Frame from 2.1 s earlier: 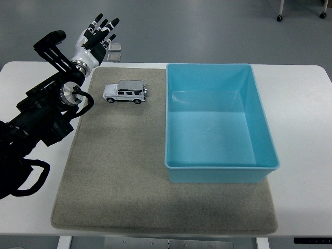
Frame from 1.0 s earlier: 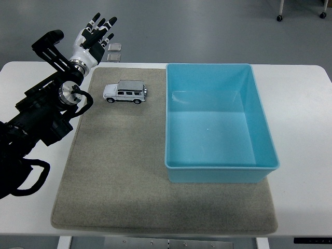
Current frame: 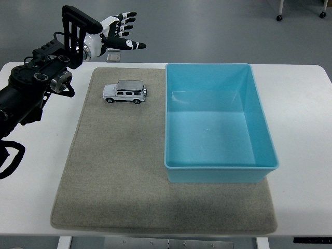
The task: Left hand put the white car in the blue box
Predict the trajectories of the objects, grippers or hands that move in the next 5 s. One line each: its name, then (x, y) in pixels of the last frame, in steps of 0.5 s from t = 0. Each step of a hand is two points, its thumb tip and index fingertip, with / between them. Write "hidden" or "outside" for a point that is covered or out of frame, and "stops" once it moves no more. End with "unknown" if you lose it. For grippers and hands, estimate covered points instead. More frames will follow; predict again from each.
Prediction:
white toy car: (126, 92) (126, 92) (126, 92) (126, 92) (126, 92) (126, 92) (125, 92) (124, 91) (129, 72) (149, 54) (177, 59)
black and white robot hand: (145, 46)/(136, 13) (149, 67)/(155, 27) (132, 84)/(154, 49) (130, 94)/(156, 62) (126, 104)/(150, 74) (125, 106)/(147, 77) (125, 104)/(143, 78) (126, 101)/(139, 81) (132, 82)/(144, 62) (152, 65)/(166, 43) (179, 71)/(195, 48)

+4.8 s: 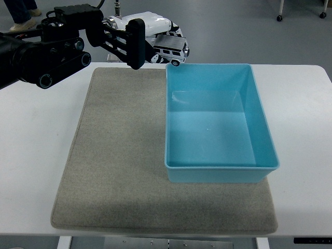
white toy car: (165, 49) (196, 74) (202, 100) (199, 109) (197, 114) (195, 117) stops
black and white robot hand: (168, 62)/(183, 38) (196, 87)/(213, 64) (201, 112)/(220, 92) (198, 121)/(217, 101) (196, 125)/(215, 106) (193, 125)/(217, 105) (191, 123)/(223, 98) (194, 102)/(229, 67) (171, 61)/(193, 18) (149, 36)/(143, 1) (135, 20)/(118, 0)

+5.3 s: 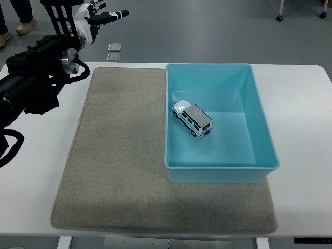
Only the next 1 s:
black and white robot hand: (128, 12)/(108, 0) (129, 1)/(112, 0) (120, 0)/(101, 0)

